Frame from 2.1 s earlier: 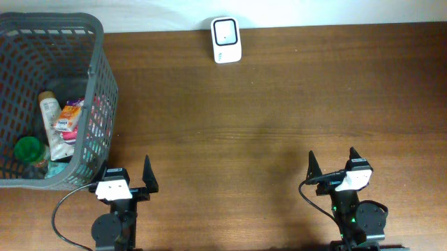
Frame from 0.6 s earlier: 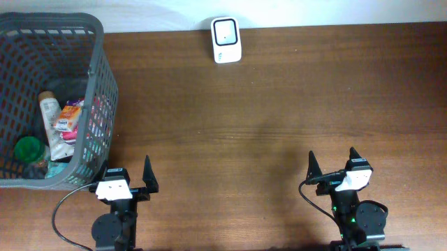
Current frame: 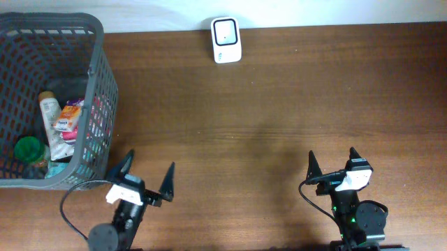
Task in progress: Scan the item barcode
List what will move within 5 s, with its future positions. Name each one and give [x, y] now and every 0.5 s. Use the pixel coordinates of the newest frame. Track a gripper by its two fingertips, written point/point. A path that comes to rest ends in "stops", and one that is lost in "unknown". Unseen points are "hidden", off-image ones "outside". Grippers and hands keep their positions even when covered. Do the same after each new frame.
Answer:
small orange packet: [68, 118] [68, 118] hidden [68, 118] [68, 118] [68, 118] [65, 119] [42, 89] [79, 57] [190, 65] [239, 94]
robot's left gripper: [134, 149]/[172, 161] [85, 142]/[143, 156] [57, 90]/[117, 97] outside/[33, 58] [18, 119]/[48, 96] [58, 115]/[83, 104] [74, 116]/[74, 116] [41, 84]/[41, 84] [87, 44]/[87, 44] [202, 64]/[202, 64] [246, 92]/[246, 92]

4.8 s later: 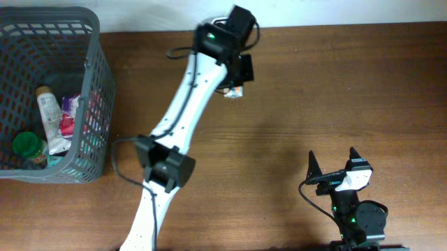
small orange packet: [234, 87] [245, 103] [250, 109] stops
red and purple pack: [78, 116] [78, 116] hidden [78, 116] [78, 116] [78, 116] [77, 115] [77, 115] [64, 97] [47, 59] [130, 48]
robot's left gripper: [239, 81]/[239, 81] [246, 103]/[259, 101] [178, 42]/[199, 36] outside/[30, 18] [17, 114]/[47, 86] [24, 114]/[56, 91] [56, 113]/[82, 99] [79, 117]/[97, 110] [86, 113]/[86, 113] [6, 60]/[6, 60] [157, 35]/[157, 35]

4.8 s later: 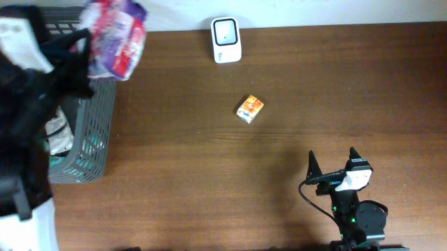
small orange packet: [250, 109] [257, 113] [263, 117] [267, 119] [267, 119] [275, 119] stops
red and purple pack: [114, 38] [162, 66] [210, 94] [235, 109] [236, 110] [245, 111] stops
robot's left gripper: [87, 32]/[87, 32] [209, 68]/[209, 68] [236, 98]/[243, 100] [174, 50]/[199, 52] [191, 98]/[191, 98] [228, 123]/[228, 123] [192, 59]/[215, 60] [93, 39]/[138, 33] [5, 87]/[45, 65] [24, 115]/[57, 97] [58, 132]/[85, 107]

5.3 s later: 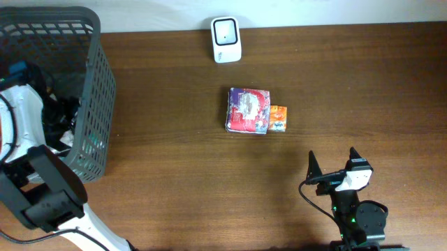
small green and white tissue packet: [89, 142] [88, 141] [60, 101] [88, 81] [186, 107] [212, 117] stops
robot's left gripper: [72, 146]/[91, 119] [91, 141]/[92, 140] [46, 92]/[46, 91] [105, 60]/[105, 59] [204, 98]/[204, 98] [207, 111]/[217, 111] [177, 49]/[216, 50] [77, 42]/[127, 32] [10, 119]/[45, 88] [50, 159]/[73, 129] [68, 176]/[87, 148]

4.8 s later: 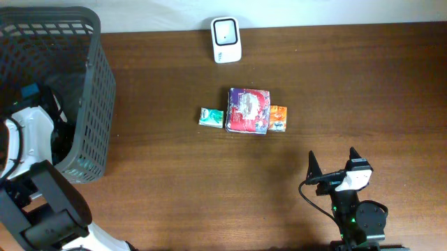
teal soft pouch: [66, 164] [66, 164] [48, 100] [68, 68] [149, 83] [213, 96] stops
white tube with tan cap: hidden [54, 121] [56, 112] [57, 106] [57, 106] [57, 106] hidden [57, 106] stops
robot's left gripper: [64, 173]/[84, 144] [80, 167]/[82, 164] [42, 111]/[43, 108] [103, 65]/[107, 63] [206, 89]/[208, 89] [205, 96]/[226, 101] [144, 57]/[188, 62] [24, 97]/[62, 69] outside/[37, 81] outside/[30, 98] [20, 110]/[56, 96]

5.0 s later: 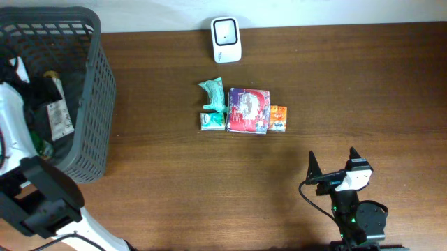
white tube with tan cap: [57, 106] [57, 106] [57, 106] [58, 105] [68, 86] [85, 55] [162, 70] [187, 97] [190, 105] [192, 109] [192, 110]
robot's left gripper: [20, 110]/[56, 96] [29, 102]/[67, 92] [44, 113]/[73, 106] [61, 115]/[67, 113] [65, 86]/[65, 86] [73, 70]/[73, 70] [179, 87]/[179, 87] [186, 104]/[186, 104] [187, 116]/[203, 116] [143, 53]/[184, 54] outside/[35, 100]

